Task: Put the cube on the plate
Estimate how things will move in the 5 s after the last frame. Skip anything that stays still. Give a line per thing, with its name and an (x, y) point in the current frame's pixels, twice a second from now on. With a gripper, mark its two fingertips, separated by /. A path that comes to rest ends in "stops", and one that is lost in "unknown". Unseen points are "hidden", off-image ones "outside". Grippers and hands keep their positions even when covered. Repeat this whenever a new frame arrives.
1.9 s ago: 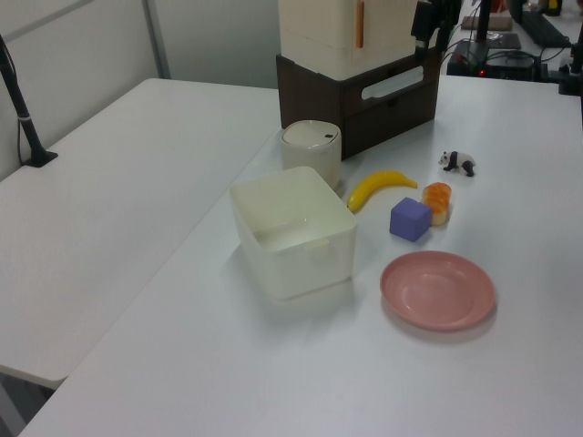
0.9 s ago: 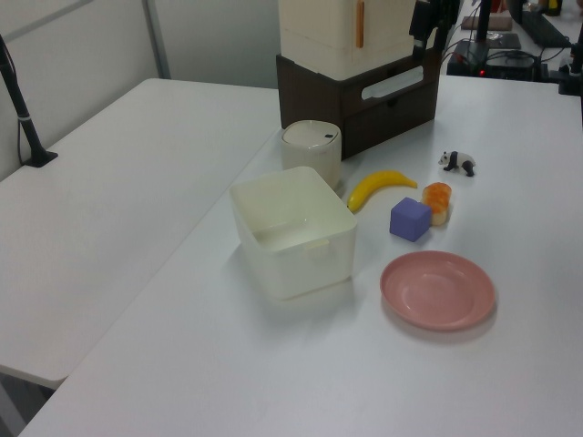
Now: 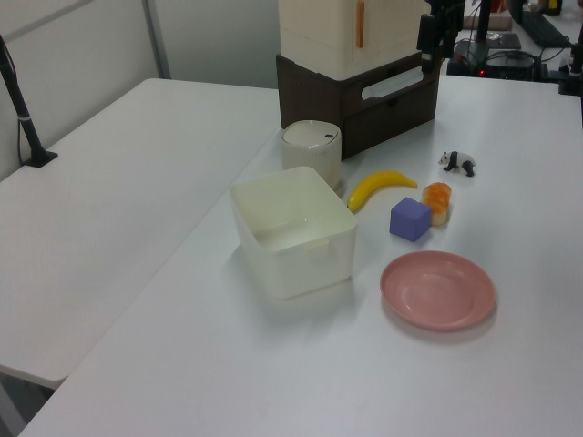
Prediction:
gripper: (447, 58)/(428, 72) (448, 69)/(430, 83) (454, 90)/(434, 106) (443, 110)/(425, 126) (436, 139)/(418, 161) (430, 171)/(411, 196) (428, 186)/(408, 212) (423, 184)/(403, 210) (423, 187)/(402, 214) (423, 202)/(403, 231) (422, 212)/(408, 233)

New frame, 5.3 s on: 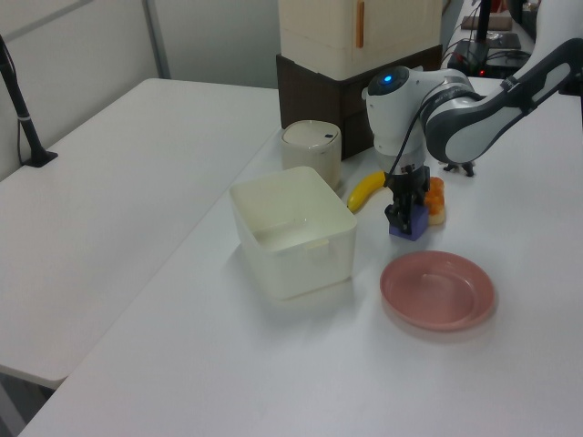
purple cube: (409, 219) (410, 220) (414, 218) (414, 216) (415, 216) (417, 223) (420, 223) (418, 222) (411, 212) (404, 201) (404, 206)
orange toy bread: (432, 200) (430, 203) (434, 199) (434, 197) (436, 200) (441, 209) (444, 207) (440, 204) (432, 198) (426, 192) (431, 197)
gripper: (420, 214)/(408, 232) (420, 214)/(410, 233) (423, 211)/(413, 230) (424, 209)/(413, 227) (425, 209)/(414, 228) (428, 215)/(416, 238) (430, 215)/(417, 240) (427, 218)/(417, 237) (421, 209)/(410, 228) (413, 199)/(400, 216) (414, 200)/(401, 218)

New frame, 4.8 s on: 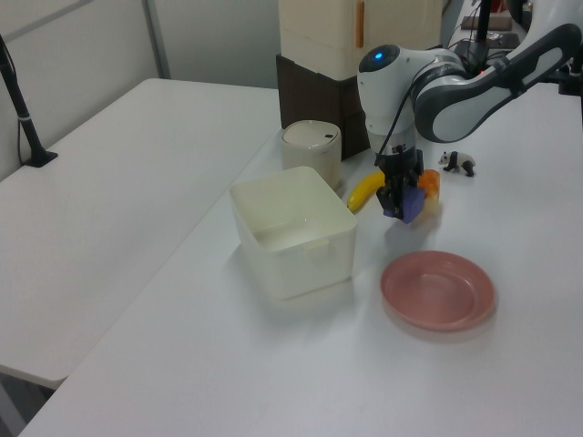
purple cube: (404, 201) (405, 214) (403, 216) (404, 215) (405, 215) (406, 212) (410, 209) (412, 218) (420, 241) (424, 246) (435, 268)
orange toy bread: (426, 192) (436, 203) stops
gripper: (413, 199)/(400, 216) (421, 196)/(402, 223) (422, 197)/(403, 225) (419, 209)/(407, 226) (419, 209)/(408, 225) (420, 206)/(409, 223) (424, 195)/(413, 212) (426, 209)/(416, 227) (435, 232)/(425, 253) (439, 238)/(428, 260) (446, 227)/(429, 262)

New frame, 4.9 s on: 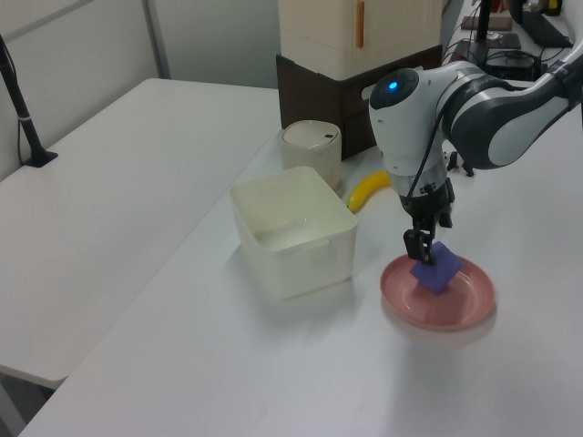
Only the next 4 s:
gripper: (446, 228)/(429, 262) (447, 225)/(429, 261) (444, 151)/(426, 182) (460, 57)/(438, 81) (458, 23)/(435, 41) (439, 47)/(420, 64) (440, 47)/(421, 64) (439, 55)/(419, 68) (442, 57)/(420, 63)

